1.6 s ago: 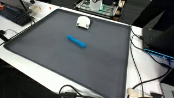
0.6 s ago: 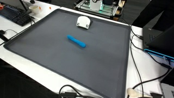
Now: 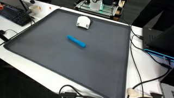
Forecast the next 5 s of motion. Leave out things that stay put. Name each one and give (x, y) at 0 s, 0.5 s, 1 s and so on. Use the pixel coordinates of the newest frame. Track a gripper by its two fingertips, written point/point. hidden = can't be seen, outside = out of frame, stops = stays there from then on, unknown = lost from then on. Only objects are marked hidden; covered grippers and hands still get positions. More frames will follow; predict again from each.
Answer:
white dough scraper: (83, 22) (83, 22) (83, 22) (83, 22) (83, 22) (83, 22) (83, 22) (82, 22) (82, 20) (82, 17) (83, 19)
gripper: (83, 1)/(89, 4) (86, 7)/(90, 10) (87, 11)/(88, 16) (87, 15)/(87, 20) (87, 17)/(86, 22) (87, 19)/(86, 23) (86, 22)/(86, 23) (85, 22)/(85, 23) (85, 21)/(85, 21) (85, 17)/(86, 17) (87, 17)/(88, 17)

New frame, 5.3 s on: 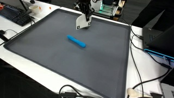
white dough scraper: (83, 22) (81, 30) (81, 37) (81, 41) (81, 42) (80, 44) (80, 44) (80, 45) (80, 44) (81, 44) (82, 44)
gripper: (87, 20)/(87, 21) (84, 28)/(84, 28) (84, 34)/(84, 35) (83, 37)/(84, 37) (83, 39)/(83, 39) (83, 40)/(83, 40) (82, 40)/(83, 40) (82, 40)/(83, 40) (82, 40)/(83, 40) (83, 39)/(83, 40) (84, 39)/(84, 39)

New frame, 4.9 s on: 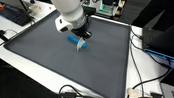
white dough scraper: (81, 44) (83, 43) (84, 43) (83, 40) (78, 35) (78, 36) (78, 37) (78, 38) (78, 39) stops
gripper: (83, 39)/(84, 39) (84, 39)/(85, 39) (86, 38)/(86, 39) (85, 35)/(86, 35) (80, 31)/(80, 31) (80, 31)/(81, 32) (80, 33)/(81, 33) (80, 34)/(80, 34) (80, 35)/(80, 35) stops

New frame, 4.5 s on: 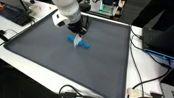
white dough scraper: (78, 40) (78, 40) (79, 40) (79, 41) (81, 41) (80, 40) (76, 38) (73, 38) (73, 38) stops
gripper: (80, 36)/(80, 36) (80, 36)/(81, 36) (81, 37)/(81, 37) (82, 37)/(82, 37) (83, 37)/(83, 37) (82, 36)/(83, 36) (78, 34)/(78, 34) (75, 34)/(76, 34) (75, 34)/(76, 34) stops

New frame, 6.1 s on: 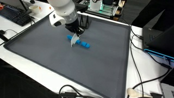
white dough scraper: (75, 39) (76, 39) (75, 38) (72, 37) (71, 37) (70, 37) (70, 37) (70, 37) (71, 37) stops
gripper: (78, 35)/(78, 36) (79, 36)/(79, 36) (77, 35)/(78, 35) (73, 33)/(74, 33) (71, 32)/(72, 32) (72, 33)/(72, 33) (72, 33)/(73, 33) (73, 33)/(73, 34) (73, 34)/(74, 34) stops

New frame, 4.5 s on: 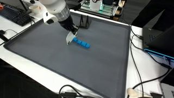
white dough scraper: (71, 37) (72, 37) (71, 36) (73, 29) (77, 20) (80, 17) (83, 17) (85, 17) (84, 19) (83, 20) (82, 21)
gripper: (74, 34)/(74, 34) (74, 33)/(75, 34) (74, 32)/(74, 32) (75, 27)/(75, 27) (80, 17)/(81, 17) (85, 12)/(86, 12) (88, 13)/(88, 13) (88, 17)/(88, 17) (86, 19)/(86, 19) (86, 20)/(86, 20) (85, 21)/(85, 22)

